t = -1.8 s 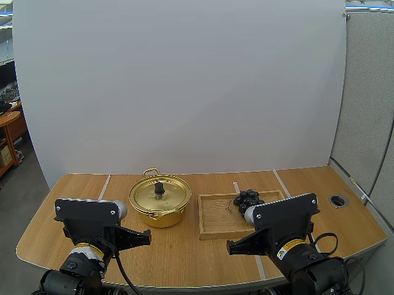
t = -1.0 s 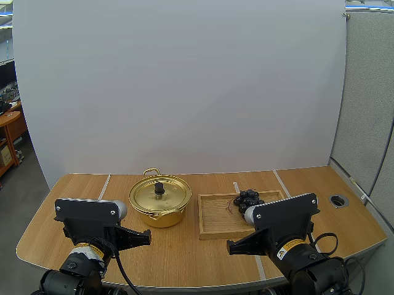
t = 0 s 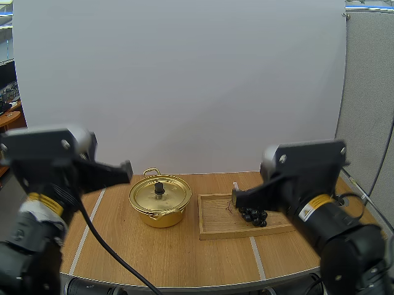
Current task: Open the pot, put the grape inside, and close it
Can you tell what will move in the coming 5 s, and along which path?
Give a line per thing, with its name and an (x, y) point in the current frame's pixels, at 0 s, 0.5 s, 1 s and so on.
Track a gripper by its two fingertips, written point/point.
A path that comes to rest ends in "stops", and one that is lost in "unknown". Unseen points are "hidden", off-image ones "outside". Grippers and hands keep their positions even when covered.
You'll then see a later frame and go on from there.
left gripper: (86, 135)/(92, 135) (77, 130)/(83, 130) (78, 130)/(84, 130) (113, 150)/(118, 145) (122, 169)/(130, 141) (122, 170)/(130, 141) (137, 175)/(150, 149) (147, 172)/(158, 166) (153, 176)/(165, 176) (156, 184)/(171, 183) (157, 192)/(169, 188)
right gripper: (262, 166)/(267, 165) (269, 161)/(275, 160) (272, 160)/(278, 159) (263, 175)/(268, 173) (267, 181)/(272, 163) (261, 182)/(261, 152) (261, 182)/(261, 152) (261, 182)/(261, 152) (258, 186)/(258, 156) (254, 192)/(254, 162) (254, 192)/(254, 162)

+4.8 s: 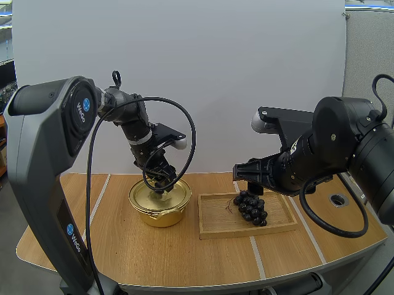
gold pot lid with black knob: (160, 194) (160, 193) (159, 189) (156, 129) (137, 34) hidden hidden hidden hidden hidden hidden
left gripper: (157, 192)/(171, 189) (157, 191)/(167, 187) (157, 185)/(164, 182) (154, 124)/(161, 121) (134, 30)/(141, 26) outside outside outside outside outside outside
right gripper: (254, 192)/(254, 162) (254, 192)/(254, 162) (254, 192)/(254, 162) (254, 192)/(254, 162) (253, 192)/(253, 162) (250, 192)/(250, 163) (239, 201)/(256, 186) (243, 208)/(260, 194) (244, 214)/(260, 200) (246, 220)/(260, 206) (248, 220)/(258, 207)

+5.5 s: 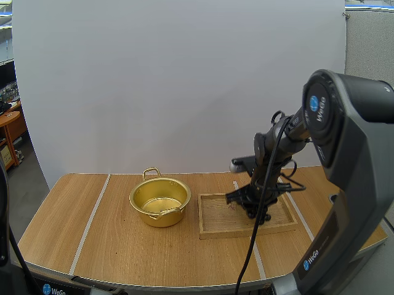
bunch of dark grapes: (252, 206) (228, 159) (176, 155) (159, 178) (163, 194) (161, 196) (164, 195) (163, 196) (161, 196) (159, 196) (157, 196)
right gripper: (250, 216)/(258, 205) (225, 169)/(234, 156) (172, 166)/(181, 152) (156, 187)/(164, 174) (160, 205)/(168, 191) (158, 208)/(167, 193) (160, 207)/(169, 193) (159, 208)/(168, 194) (157, 208)/(168, 194) (154, 209)/(169, 195) (150, 206)/(170, 192)

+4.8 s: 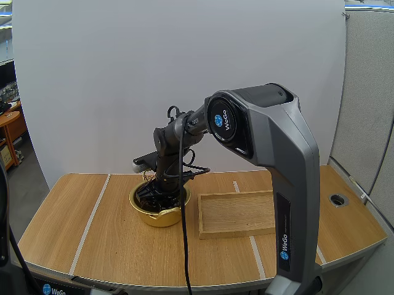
right gripper: (152, 209)/(171, 195) (147, 200)/(169, 189) (144, 184)/(168, 173) (143, 170)/(165, 162) (149, 170)/(153, 169) (151, 183)/(155, 181) (155, 194)/(159, 193) (155, 188)/(158, 186) (154, 181)/(158, 180) (158, 187)/(161, 186) (160, 182)/(164, 181)

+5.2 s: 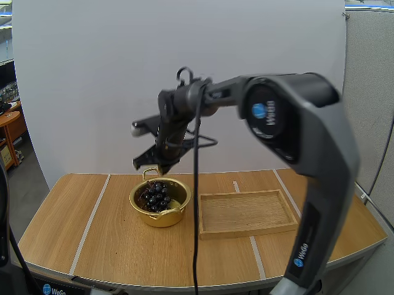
gold pot lid with black knob: hidden hidden hidden hidden hidden hidden (128, 92) (142, 155) (154, 180) (159, 189) (161, 192)
left gripper: outside outside outside outside outside outside (125, 88)/(133, 83) (140, 151)/(148, 147) (152, 175)/(160, 172) (157, 184)/(164, 181) (159, 189)/(166, 185)
right gripper: (161, 175)/(164, 173) (197, 112)/(201, 109) (249, 81)/(254, 77) (267, 86)/(272, 82) (283, 133)/(288, 128) (268, 159)/(273, 155) (259, 175)/(264, 171) stops

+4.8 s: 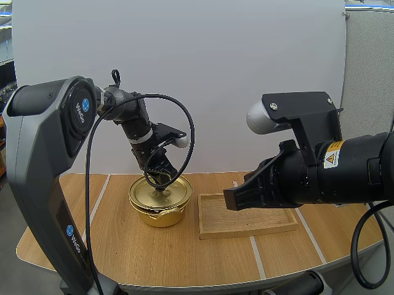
left gripper: (159, 187)/(166, 184) (158, 192)/(167, 187) (156, 166)/(168, 168) (148, 134)/(164, 133) (127, 108)/(147, 78) (106, 111)/(124, 75) (97, 148)/(112, 140) (90, 150)/(100, 146) (91, 153)/(97, 153) (99, 169)/(104, 169) (102, 200)/(106, 200)
right gripper: (259, 175)/(264, 171) (259, 175)/(264, 171) (259, 175)/(264, 171) (259, 175)/(264, 171) (259, 175)/(264, 171) (258, 174)/(263, 170) (256, 167)/(261, 163) (266, 154)/(271, 151) (271, 160)/(276, 159) (268, 189)/(273, 187) (265, 205)/(269, 204)

